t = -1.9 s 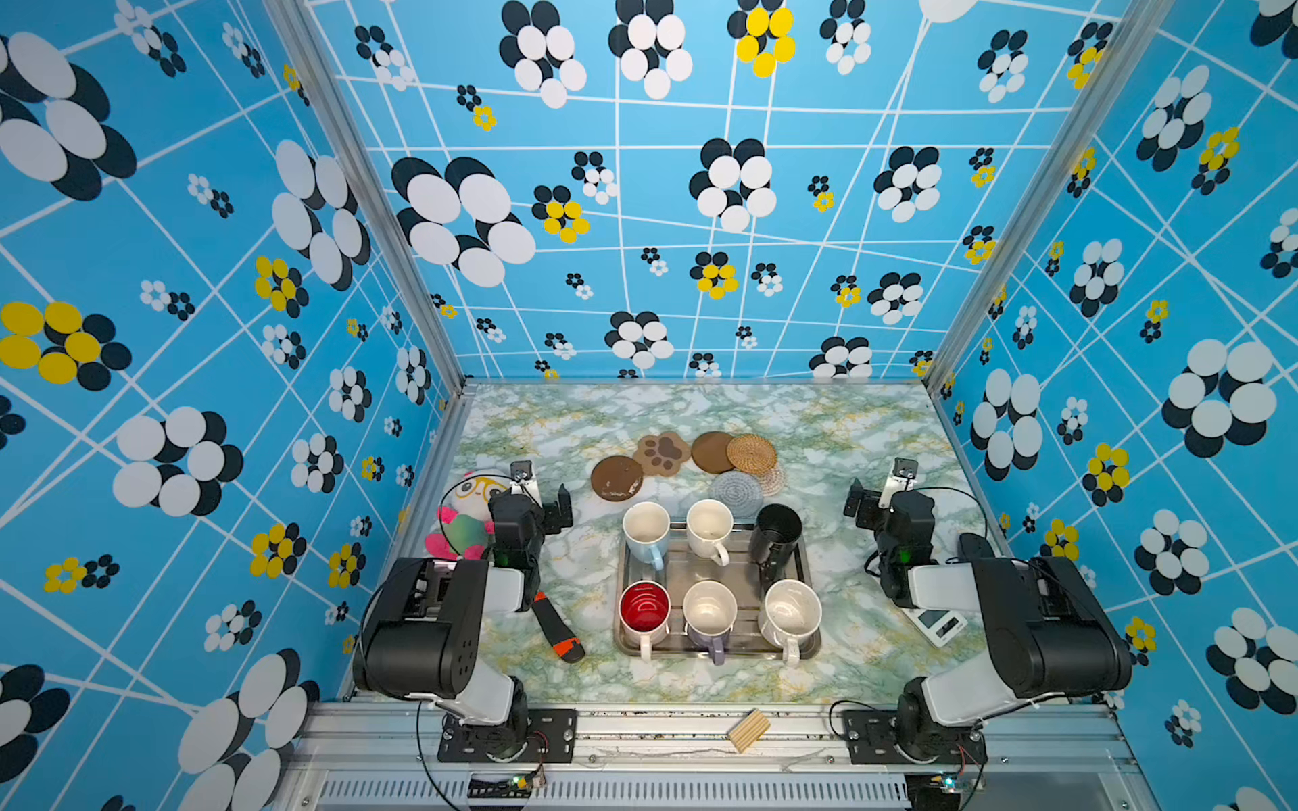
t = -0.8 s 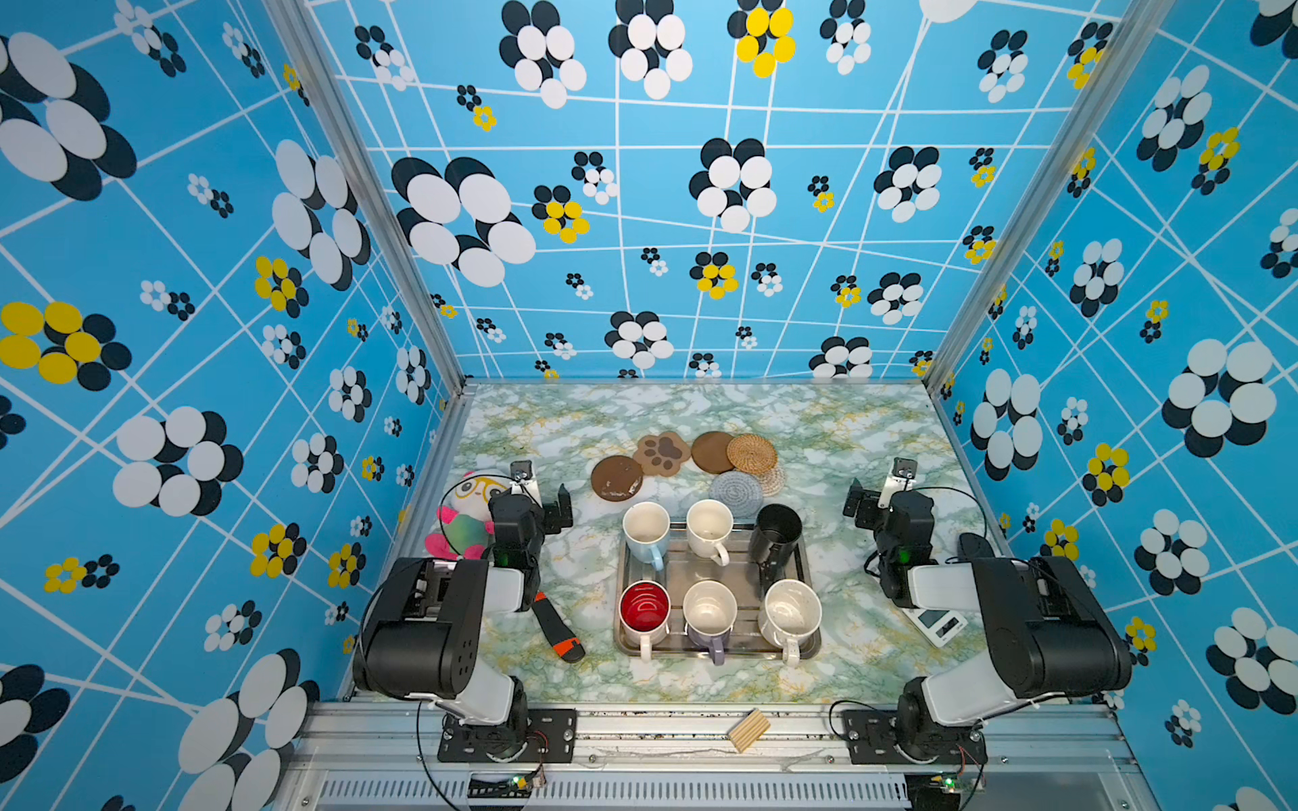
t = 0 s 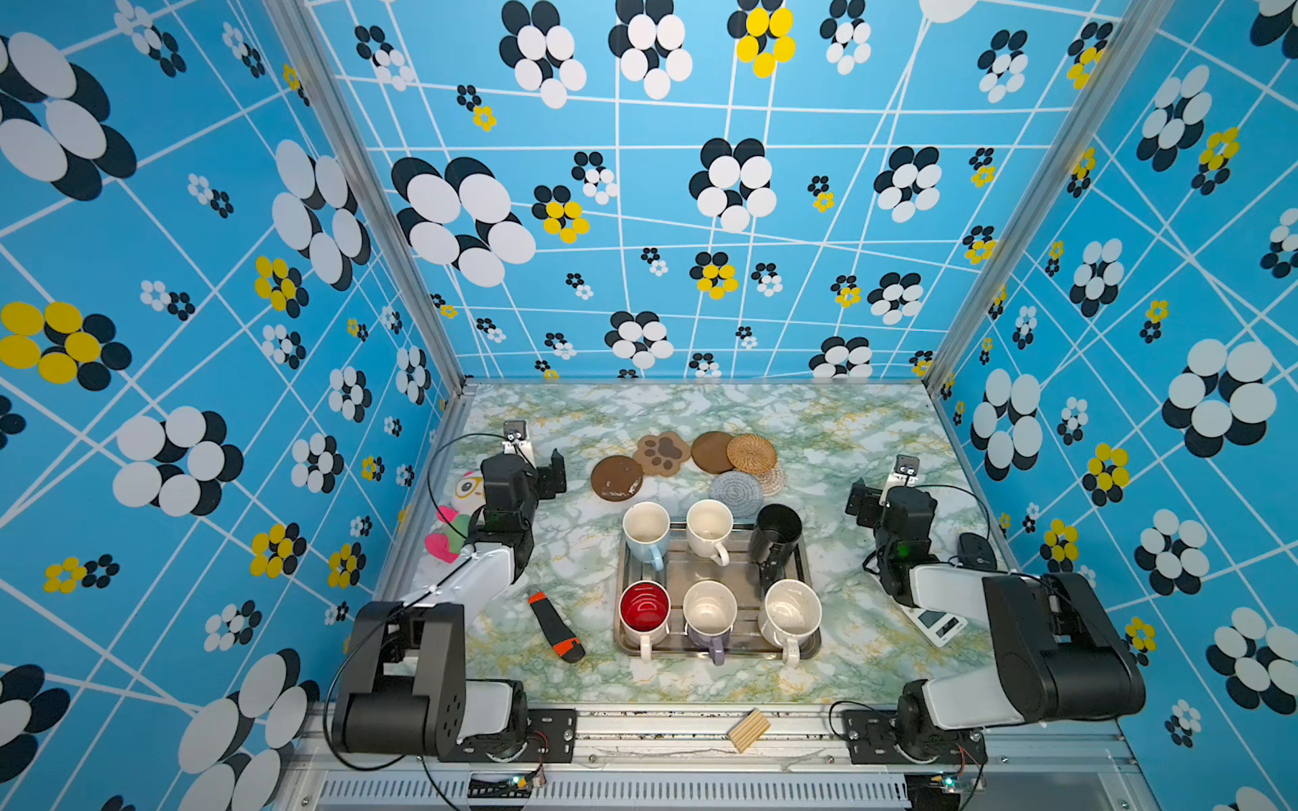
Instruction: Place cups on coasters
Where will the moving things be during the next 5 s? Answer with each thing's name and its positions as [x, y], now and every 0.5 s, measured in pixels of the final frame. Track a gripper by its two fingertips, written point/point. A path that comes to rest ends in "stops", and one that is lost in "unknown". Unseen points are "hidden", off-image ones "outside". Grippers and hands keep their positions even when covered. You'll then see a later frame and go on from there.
tan woven rattan coaster: [752, 454] [752, 454] [752, 454] [752, 454] [752, 454] [752, 454] [756, 456] [773, 456] [791, 454] stops
robot's left gripper: [508, 455]/[556, 454] [539, 404]/[581, 404] [697, 395]/[724, 398] [698, 420]/[725, 419] [692, 428]/[719, 428] [689, 426]/[717, 426] [687, 425]/[716, 426] [687, 424]/[715, 426] [687, 427]/[714, 427] [741, 422]/[764, 423] [747, 433]/[769, 434]
robot's right gripper: [861, 481]/[913, 491] [853, 410]/[898, 415] [754, 412]/[787, 410] [728, 445]/[760, 437] [724, 453]/[759, 443] [726, 459]/[759, 447] [732, 459]/[763, 448] [748, 458]/[780, 451] [766, 452]/[798, 449] [793, 438]/[826, 441] [814, 444]/[816, 444]

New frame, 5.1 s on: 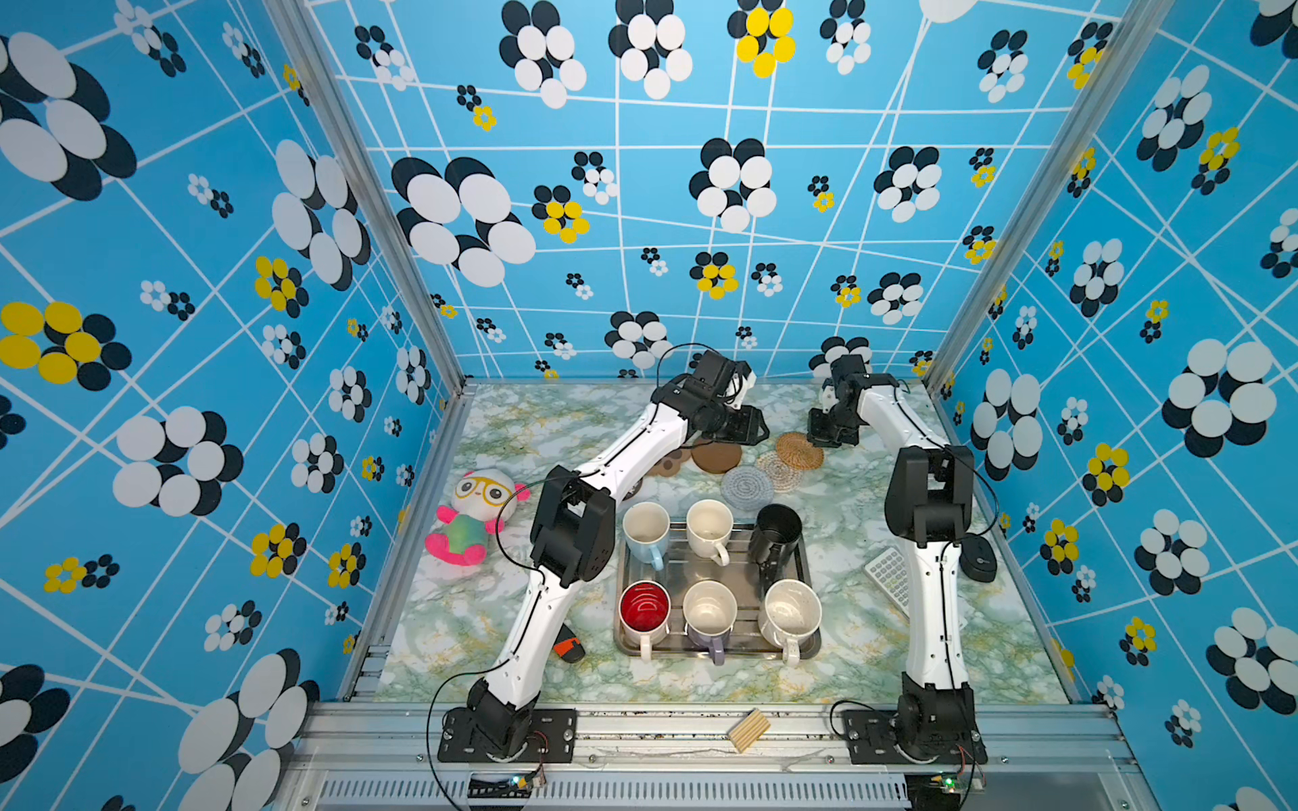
tan woven rattan coaster: [799, 450] [807, 452] [834, 458] [834, 458] [834, 458] [834, 459] [836, 460] [848, 463] stops
pale multicolored woven coaster: [779, 470] [779, 470] [779, 470] [779, 470] [779, 470] [780, 467] [784, 461] [797, 452] stops
blue-grey woven coaster: [746, 489] [746, 489] [746, 489] [746, 489] [746, 489] [750, 485] [756, 482] [769, 471] stops
robot's left gripper: [748, 433]/[769, 434] [747, 435]/[768, 436] [747, 436]/[768, 436] [744, 437]/[765, 438] [735, 422]/[757, 424] [730, 430]/[751, 432] [725, 441]/[745, 443] [756, 435]/[763, 435] [773, 448]/[777, 447] stops
robot's right gripper: [814, 444]/[815, 444] [825, 445]/[826, 445] [852, 454]/[853, 454] [853, 434]/[854, 434] [785, 438]/[786, 438] [779, 464]/[780, 464] [783, 451]/[784, 451] [807, 444]/[808, 444] stops

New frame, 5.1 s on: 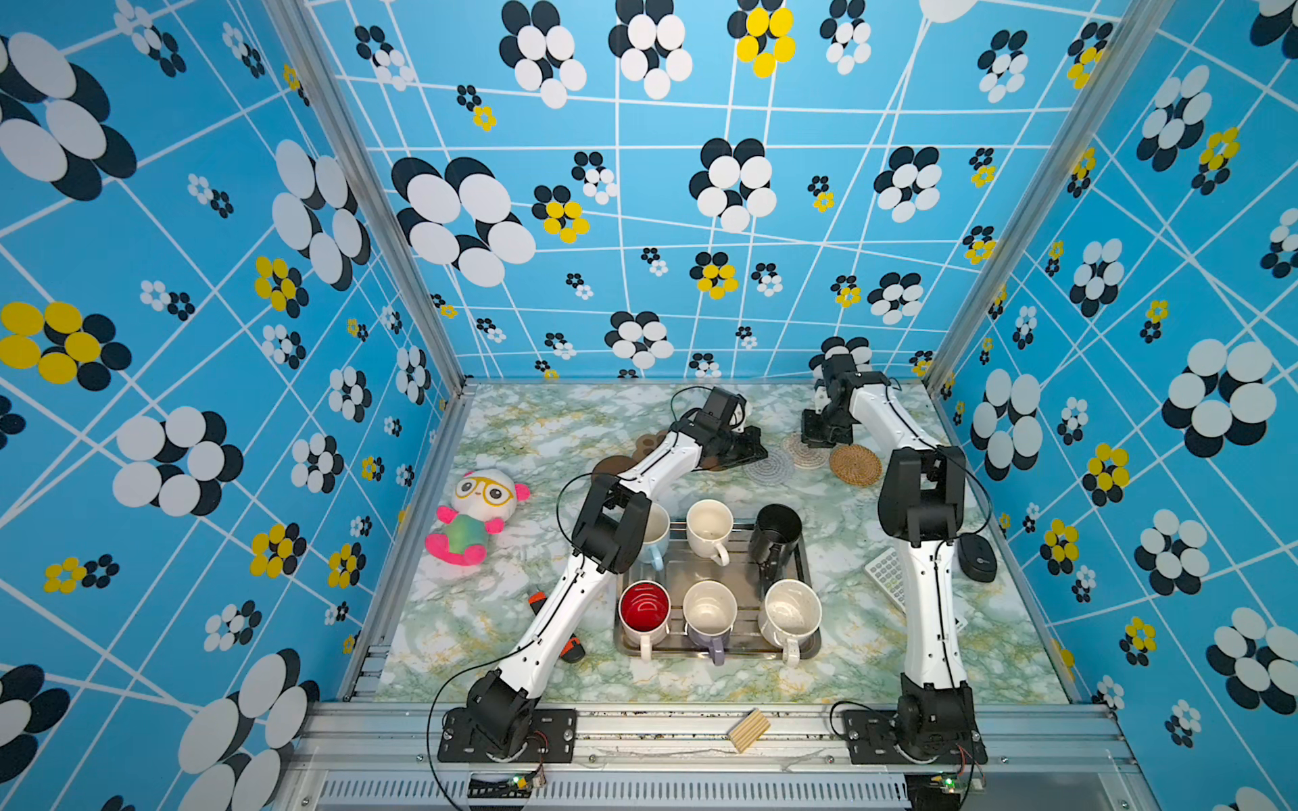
robot's left gripper: [766, 455]/[766, 455] [756, 446]/[756, 446] [751, 441]/[751, 441] [749, 442]/[751, 442] [749, 435]/[754, 433] [738, 391]/[744, 390] [660, 426]/[665, 426] [629, 444]/[633, 444] [619, 461]/[625, 460] [609, 474]/[639, 474] [606, 475]/[639, 475]
robot's right gripper: [809, 446]/[810, 446] [812, 454]/[813, 455] [811, 455]/[813, 455] [810, 457]/[811, 457] [809, 450]/[810, 450] [851, 440]/[852, 441] [869, 458]/[870, 459] [861, 462]/[862, 463] [860, 459]/[861, 460] [864, 406]/[885, 414] [859, 407]/[882, 415]

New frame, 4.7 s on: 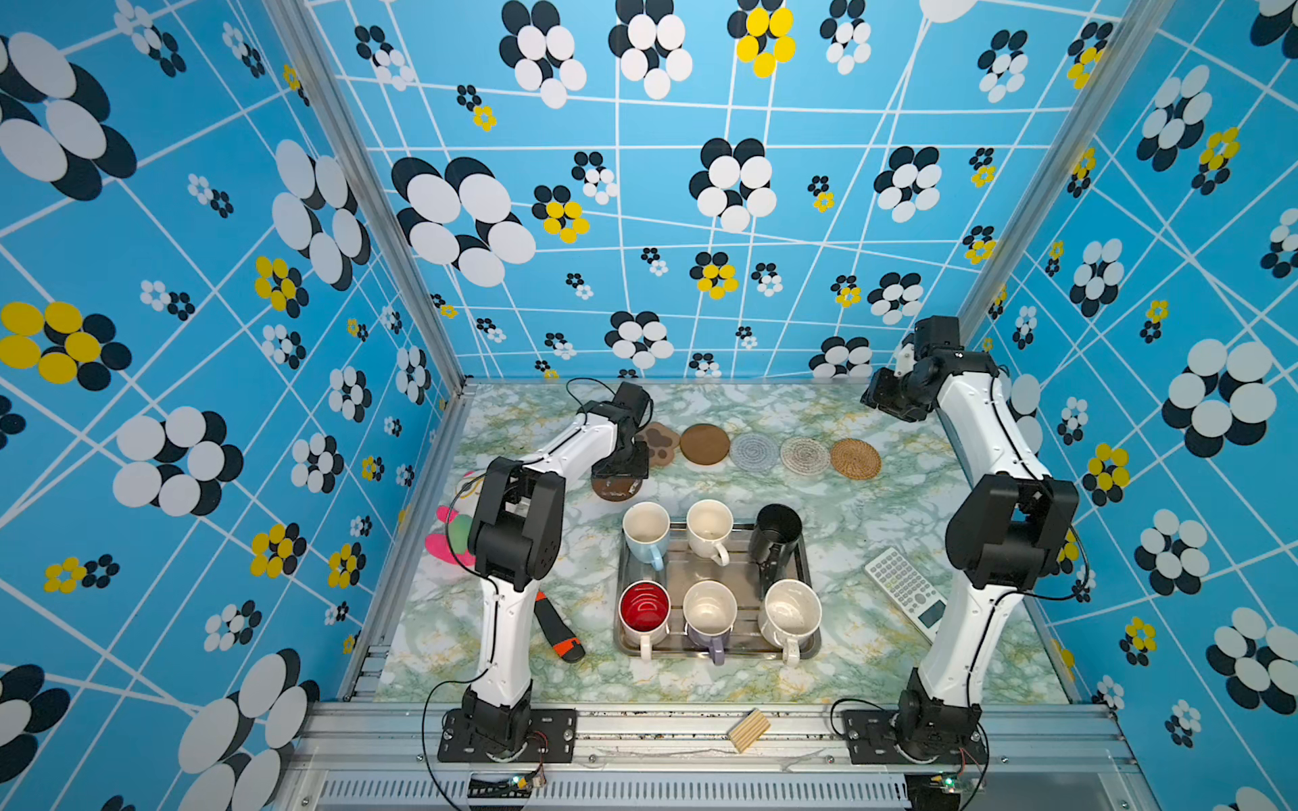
dark brown scuffed round coaster: [617, 478] [617, 478] [612, 475] [601, 468] [594, 461] [592, 458] [595, 453] [597, 448] stops
robot's left gripper: [610, 474]/[639, 474] [606, 477]/[638, 477] [605, 475]/[636, 475] [591, 459]/[622, 460] [581, 445]/[611, 444] [562, 440]/[593, 432] [577, 484]/[605, 469] [584, 472]/[610, 457] [585, 463]/[610, 449] [606, 404]/[627, 398] [656, 426]/[660, 425]
robot's right gripper: [862, 399]/[884, 408] [858, 410]/[881, 419] [858, 413]/[880, 422] [857, 416]/[880, 425] [860, 417]/[883, 426] [855, 423]/[878, 432] [847, 422]/[869, 431] [847, 422]/[869, 431] [846, 420]/[868, 429] [838, 417]/[851, 421] [837, 426]/[838, 426]

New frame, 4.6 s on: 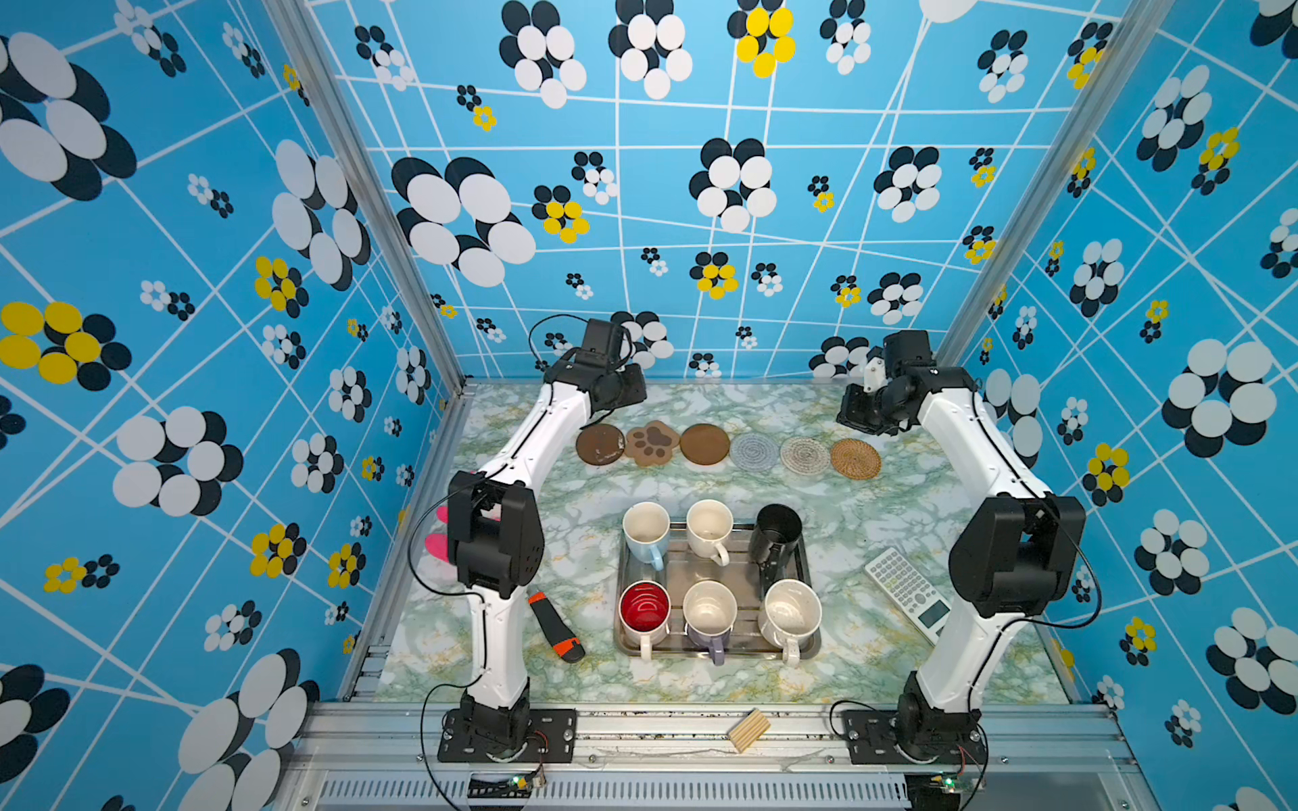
robot's left gripper: [627, 393]/[641, 389] [654, 432]/[658, 431] [653, 435]/[655, 434] [652, 438]/[653, 437] [650, 440]/[655, 439] [652, 418]/[662, 415] [669, 408]/[682, 405] [665, 402]/[687, 397] [665, 393]/[687, 387] [671, 420]/[692, 413] [672, 418]/[693, 411]
robot's right gripper: [838, 418]/[844, 420] [836, 426]/[837, 426] [832, 425]/[833, 425] [828, 427]/[829, 427] [828, 427]/[829, 427] [825, 427]/[826, 428] [797, 388]/[798, 389] [750, 391]/[751, 391] [736, 375]/[741, 379] [724, 388]/[730, 393] [707, 408]/[713, 414]

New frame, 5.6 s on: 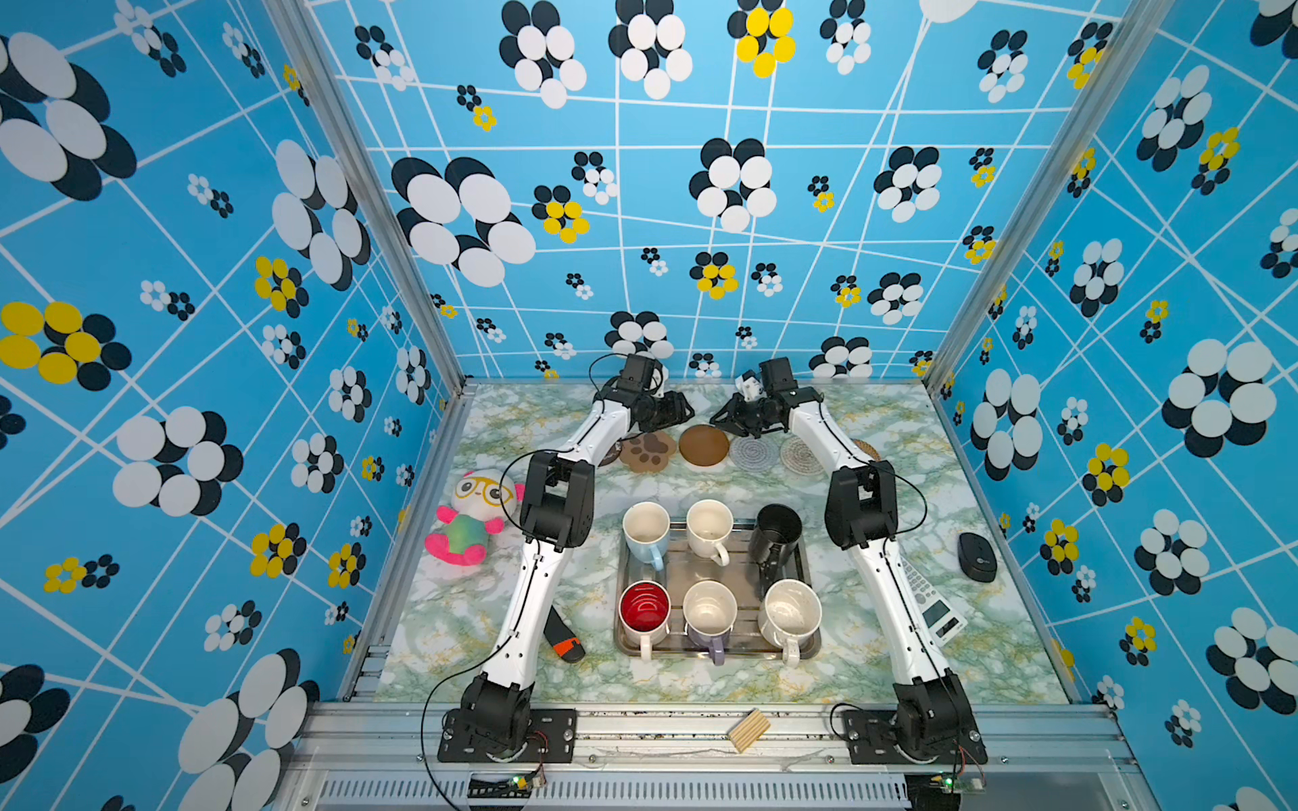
robot's left gripper: [674, 419]/[694, 412] [676, 422]/[697, 416] [674, 413]/[696, 407] [656, 374]/[683, 370] [651, 383]/[683, 383] [651, 395]/[685, 397] [633, 403]/[668, 405] [623, 416]/[661, 417] [611, 430]/[655, 429] stops
robot's right gripper: [711, 421]/[716, 425] [712, 426]/[717, 430] [715, 426]/[720, 429] [748, 380]/[756, 383] [769, 402]/[782, 404] [783, 442]/[802, 443] [772, 457]/[795, 458] [762, 470]/[788, 469] [758, 488]/[788, 486] [765, 509]/[799, 505] [777, 539]/[813, 536]

